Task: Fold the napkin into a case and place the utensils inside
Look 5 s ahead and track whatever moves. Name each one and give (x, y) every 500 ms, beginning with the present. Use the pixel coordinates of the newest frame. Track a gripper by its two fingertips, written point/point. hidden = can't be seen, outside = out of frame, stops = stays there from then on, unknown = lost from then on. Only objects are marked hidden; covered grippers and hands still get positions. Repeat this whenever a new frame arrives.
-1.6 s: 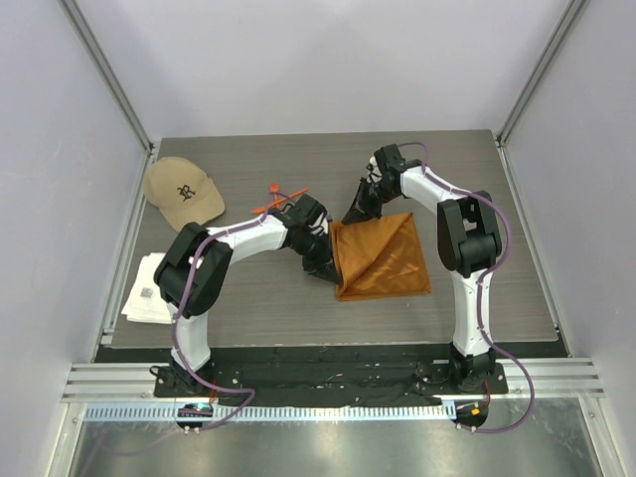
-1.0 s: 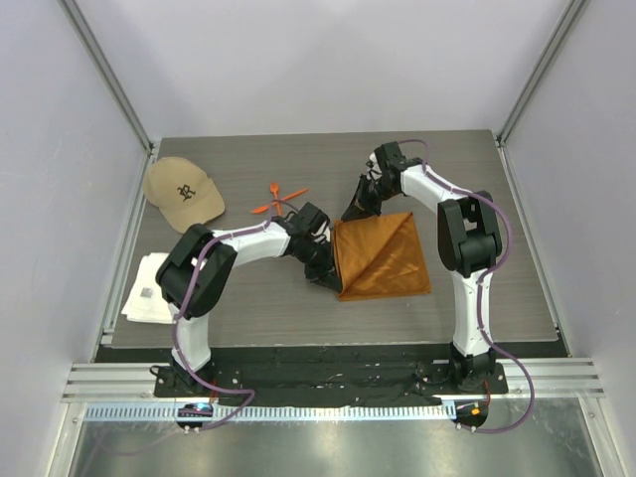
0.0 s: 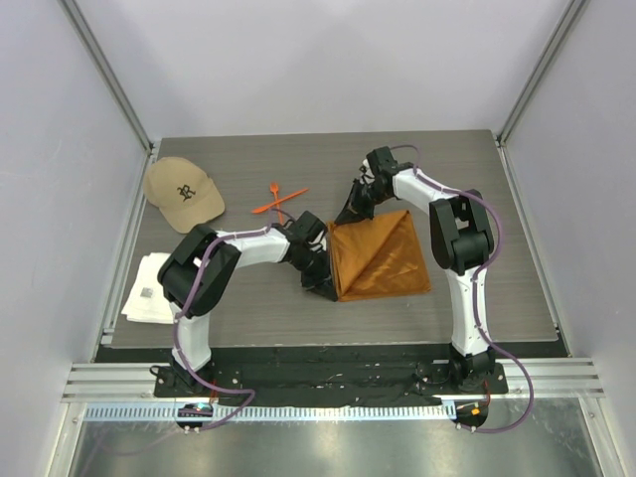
robot's left gripper: (336, 298)/(336, 298) (334, 293)/(334, 293) (325, 285)/(325, 285) (323, 245)/(332, 241) (319, 236)/(332, 231) (324, 231)/(328, 229) (323, 231)/(327, 229) (318, 227)/(321, 227) (362, 272)/(362, 272) (355, 284)/(355, 284) (349, 291)/(349, 291)
robot's right gripper: (336, 224)/(336, 224) (333, 224)/(333, 224) (330, 227)/(330, 227) (324, 218)/(330, 223) (373, 198)/(377, 203) (390, 216)/(392, 217) (397, 219)/(397, 219) (393, 210)/(393, 210) (386, 212)/(386, 212) stops

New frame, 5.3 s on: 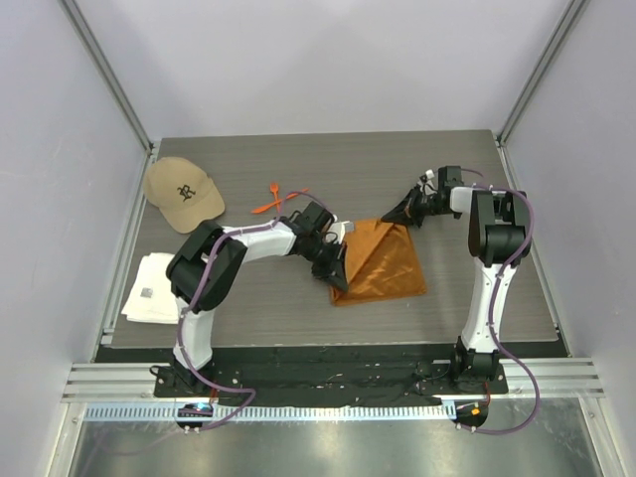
robot's left gripper: (347, 290)/(347, 290) (337, 301)/(337, 301) (335, 273)/(346, 273) (330, 274)/(342, 273) (334, 278)/(338, 277) (337, 279)/(342, 278) (339, 257)/(340, 257) (352, 262)/(352, 262) (345, 280)/(345, 280) stops
robot's right gripper: (384, 220)/(384, 220) (392, 216)/(392, 216) (398, 211)/(400, 214) (390, 206)/(395, 212) (370, 217)/(376, 223) (352, 243)/(355, 245) (351, 243)/(353, 245) (351, 247)/(351, 247) (348, 260)/(348, 260) (365, 256)/(365, 256) (387, 229)/(387, 229)

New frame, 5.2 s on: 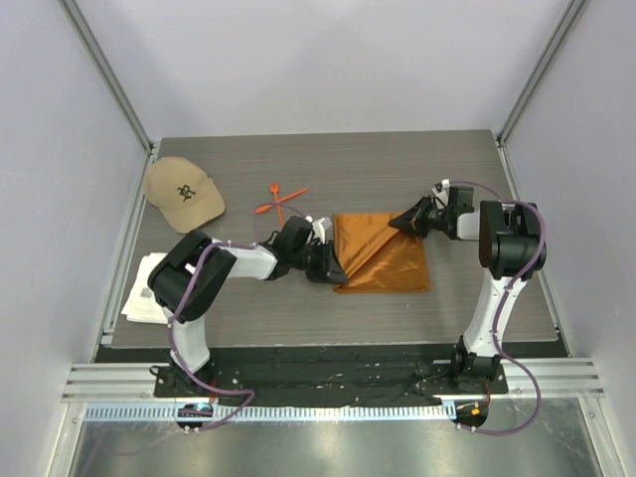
robot's left gripper: (343, 281)/(348, 280) (337, 214)/(350, 215) (339, 213)/(347, 214) (339, 216)/(347, 218) (343, 216)/(343, 216) (340, 211)/(341, 211) (335, 212)/(335, 212) (331, 214)/(343, 215) (325, 230)/(326, 230) (326, 273)/(332, 273) (327, 275)/(332, 275)
robot's right gripper: (389, 223)/(390, 224) (375, 234)/(381, 239) (380, 270)/(382, 271) (380, 270)/(381, 271) (379, 271)/(380, 271) (379, 271)/(380, 271) (379, 271)/(380, 271) (394, 216)/(395, 217) (397, 218)/(398, 219) (396, 216)/(397, 217) (389, 233)/(389, 234)

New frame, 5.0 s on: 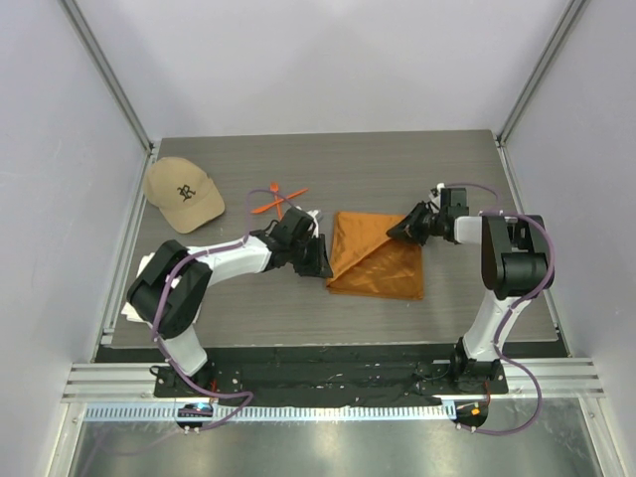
robot's left gripper: (327, 275)/(332, 275) (330, 279)/(333, 279) (329, 282)/(333, 281) (330, 284)/(332, 284) (333, 280)/(334, 280) (335, 283)/(335, 283) (330, 284)/(334, 284) (341, 270)/(341, 270) (338, 277)/(339, 277) (336, 284)/(336, 284) (341, 286)/(341, 286)
robot's right gripper: (389, 232)/(390, 233) (407, 254)/(413, 259) (417, 290)/(421, 293) (413, 295)/(416, 297) (419, 283)/(419, 283) (422, 287)/(422, 287) (420, 290)/(425, 293) (407, 236)/(417, 242) (389, 226)/(390, 226) (404, 223)/(404, 223) (403, 215)/(406, 217)

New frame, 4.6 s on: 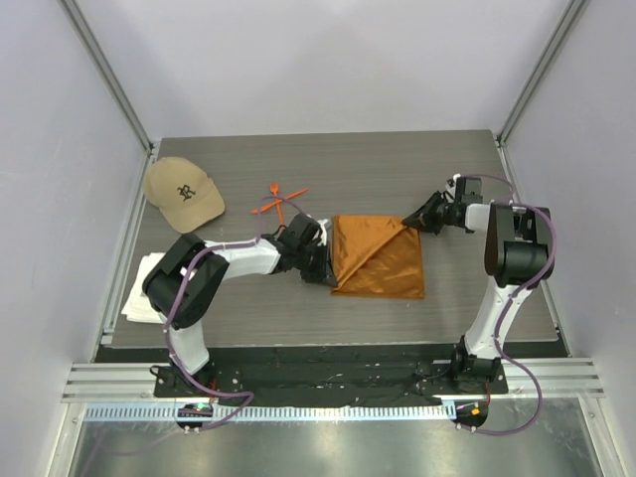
orange cloth napkin: (378, 256) (376, 258) (375, 259) (375, 259) (375, 259) (374, 261) (374, 262) (374, 264) (374, 265) (365, 269) (320, 277)
robot's left gripper: (336, 285)/(336, 285) (341, 286)/(342, 286) (326, 233)/(344, 230) (326, 221)/(342, 220) (334, 221)/(338, 221) (323, 231)/(324, 230) (322, 232)/(322, 232) (322, 232)/(322, 232) (323, 232)/(323, 232) (318, 236)/(318, 236) (283, 226)/(283, 226)
robot's right gripper: (403, 222)/(404, 223) (403, 215)/(406, 218) (389, 208)/(409, 216) (379, 240)/(400, 245) (357, 264)/(379, 265) (320, 290)/(345, 279) (332, 306)/(342, 301) (330, 307)/(339, 302) (333, 305)/(336, 304) (331, 309)/(331, 309) (287, 319)/(287, 319)

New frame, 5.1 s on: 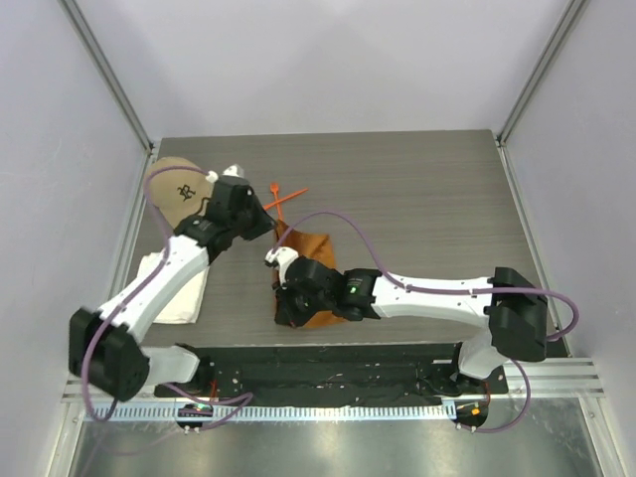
orange cloth napkin: (309, 278) (289, 269) (317, 271) (328, 270) (329, 269) (329, 269) (329, 269) (329, 268) (330, 263) stops
robot's left gripper: (274, 222)/(274, 222) (312, 206)/(312, 206) (364, 228)/(364, 228) (361, 217)/(391, 213) (360, 217)/(377, 216) (360, 218)/(368, 219) (358, 221)/(363, 222) (357, 222)/(363, 224) (367, 219)/(367, 219) (356, 217)/(378, 219) (364, 264)/(386, 270)
robot's right gripper: (278, 320)/(278, 320) (309, 295)/(309, 295) (362, 302)/(362, 302) (383, 300)/(403, 309) (380, 252)/(385, 254) (374, 268)/(374, 268) (376, 280)/(376, 280) (378, 291)/(378, 291) (374, 297)/(374, 297) (386, 278)/(391, 280) (384, 217)/(398, 227)

